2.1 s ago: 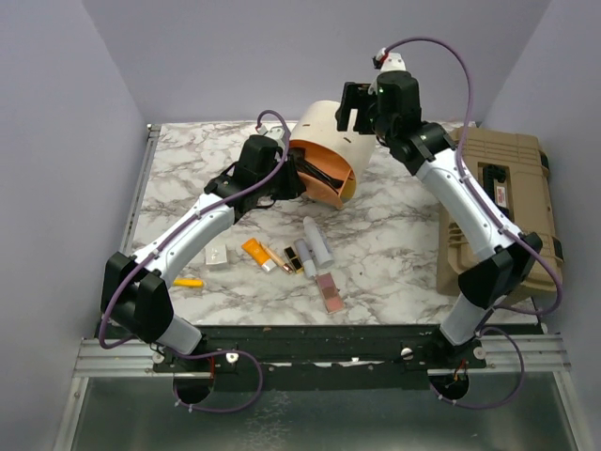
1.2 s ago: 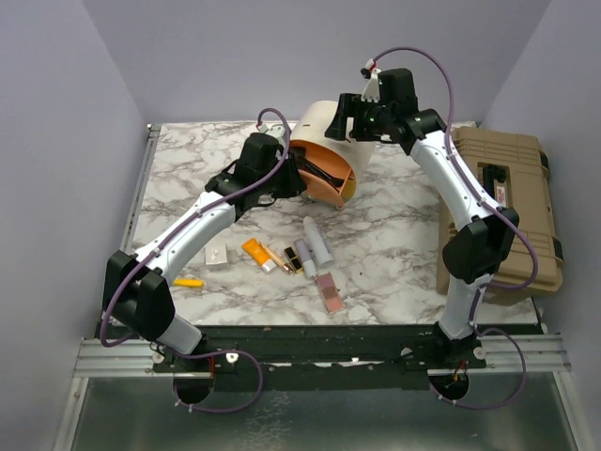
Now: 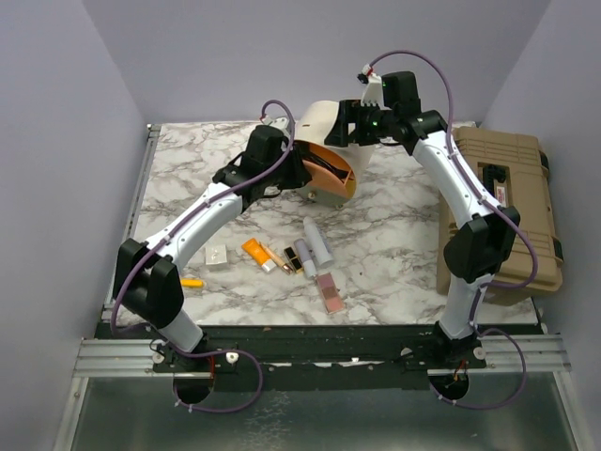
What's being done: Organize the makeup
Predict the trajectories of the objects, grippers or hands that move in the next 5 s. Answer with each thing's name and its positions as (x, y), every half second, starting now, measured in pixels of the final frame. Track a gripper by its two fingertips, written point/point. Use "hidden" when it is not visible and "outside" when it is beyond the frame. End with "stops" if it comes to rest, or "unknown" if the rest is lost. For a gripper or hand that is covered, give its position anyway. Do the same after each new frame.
robot's left gripper: (306, 178)/(311, 177) (312, 165)/(317, 165) (316, 160)/(320, 159) (307, 181)/(322, 179) (314, 163)/(323, 162) (314, 168)/(325, 166) (309, 180)/(323, 178) (310, 182)/(320, 181) (312, 179)/(317, 179) (314, 179)/(317, 179) (310, 187)/(313, 186)

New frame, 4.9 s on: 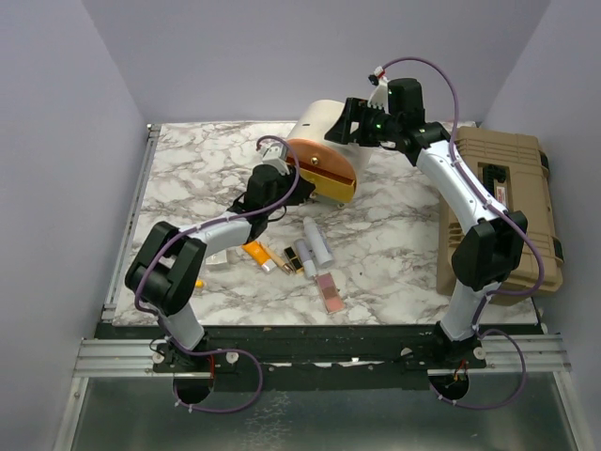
yellow drawer: (320, 180) (314, 185) (312, 188) stops
robot's left gripper: (310, 186)/(313, 186) (303, 198)/(307, 198) (300, 204)/(303, 204) (295, 207)/(304, 206) (290, 208)/(304, 206) (280, 202)/(296, 199) (278, 167)/(296, 165) (237, 216)/(263, 208) (208, 254)/(237, 238) (198, 262)/(224, 247) (208, 259)/(230, 248)
robot's right gripper: (325, 137)/(346, 140) (325, 137)/(346, 140) (325, 137)/(346, 140) (324, 136)/(345, 140) (322, 137)/(345, 138) (322, 136)/(345, 135) (344, 138)/(367, 135) (344, 173)/(365, 173) (313, 195)/(334, 191) (317, 195)/(338, 191) (317, 198)/(339, 195)

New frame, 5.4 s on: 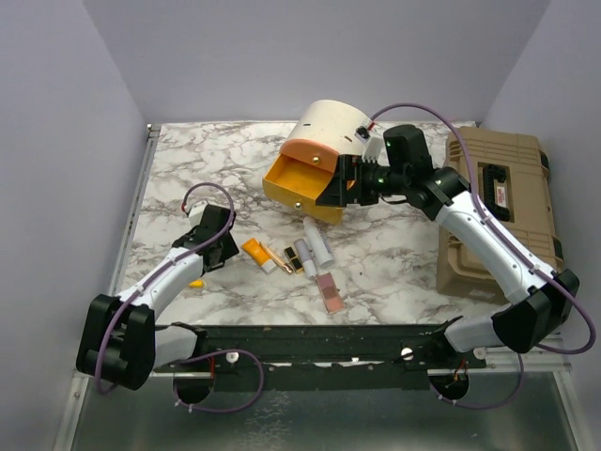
small white cube box: hidden hidden (285, 197) (303, 197) (315, 200) (321, 202) (322, 202) (321, 203) (318, 199) (314, 180) (300, 174)
robot's left gripper: (213, 257)/(229, 249) (227, 219)/(243, 211) (265, 196)/(282, 193) (289, 196)/(305, 196) (307, 199)/(324, 201) (306, 200)/(324, 202) (309, 202)/(326, 204) (296, 194)/(325, 196) (265, 190)/(299, 185) (258, 202)/(292, 196) (254, 213)/(285, 204)
robot's right gripper: (317, 201)/(340, 200) (325, 209)/(345, 201) (322, 220)/(338, 202) (321, 235)/(333, 202) (316, 226)/(326, 192) (313, 217)/(324, 186) (313, 212)/(321, 191) (313, 214)/(322, 194) (315, 207)/(327, 191) (312, 185)/(326, 172) (296, 182)/(310, 169)

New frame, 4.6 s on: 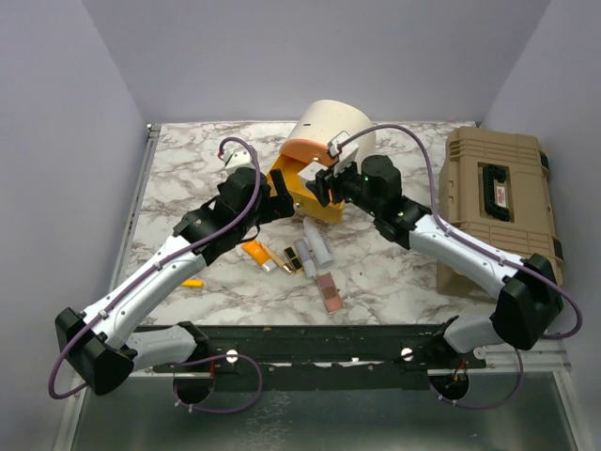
small white cube box: (313, 175) (297, 174) (288, 173) (287, 172) (287, 172) hidden (296, 178) stops
robot's right gripper: (308, 182)/(323, 169) (295, 180)/(309, 168) (286, 181)/(298, 167) (285, 179)/(296, 165) (281, 180)/(296, 160) (284, 175)/(298, 155) (292, 170)/(299, 163) (300, 175)/(304, 173) (298, 182)/(307, 181) (297, 182)/(313, 181) (289, 180)/(304, 180)

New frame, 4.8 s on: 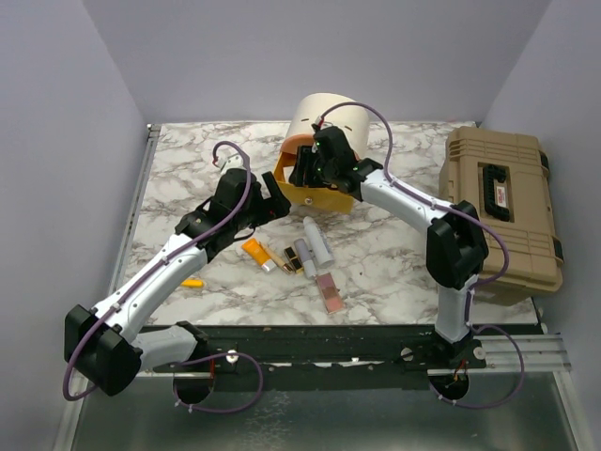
robot's left gripper: (260, 213)/(289, 203) (256, 216)/(285, 206) (249, 207)/(277, 192) (247, 211)/(274, 196) (234, 238)/(261, 223) (219, 254)/(240, 232) (237, 260)/(253, 247) (247, 262)/(261, 253) (247, 261)/(261, 253) (244, 258)/(258, 250) (238, 254)/(253, 245)
robot's right gripper: (290, 179)/(306, 179) (289, 179)/(305, 177) (302, 189)/(317, 182) (300, 195)/(312, 187) (309, 205)/(321, 199) (340, 202)/(369, 198) (333, 195)/(360, 194) (332, 193)/(360, 191) (323, 229)/(344, 223) (319, 297)/(341, 288) (324, 300)/(345, 291)

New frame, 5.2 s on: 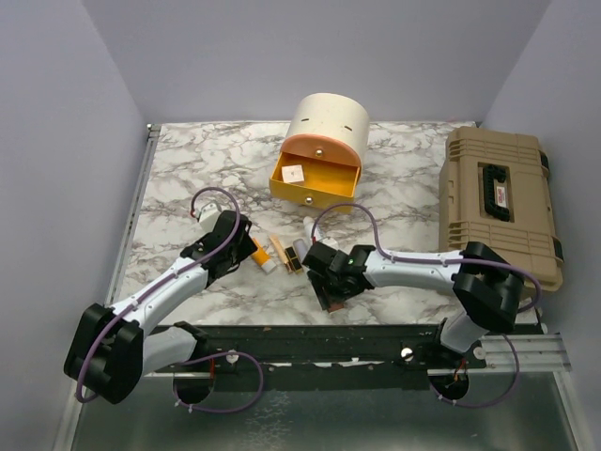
pink blush palette: (330, 292) hidden (312, 266) (307, 228) (315, 188) (325, 165) (322, 170) (321, 168) (322, 170) stops
robot's left gripper: (235, 254)/(251, 244) (231, 253)/(248, 242) (231, 251)/(248, 241) (233, 244)/(249, 233) (245, 227)/(262, 217) (270, 218)/(288, 211) (282, 214)/(299, 208) (292, 208)/(310, 203) (296, 206)/(313, 201) (299, 205)/(316, 201) (305, 203)/(316, 200)
robot's right gripper: (325, 303)/(345, 294) (334, 308)/(348, 302) (319, 297)/(332, 288) (302, 244)/(316, 235) (323, 207)/(338, 201) (327, 185)/(341, 181) (330, 188)/(344, 182) (331, 181)/(342, 171) (336, 186)/(346, 174) (335, 188)/(346, 176) (334, 192)/(345, 178)

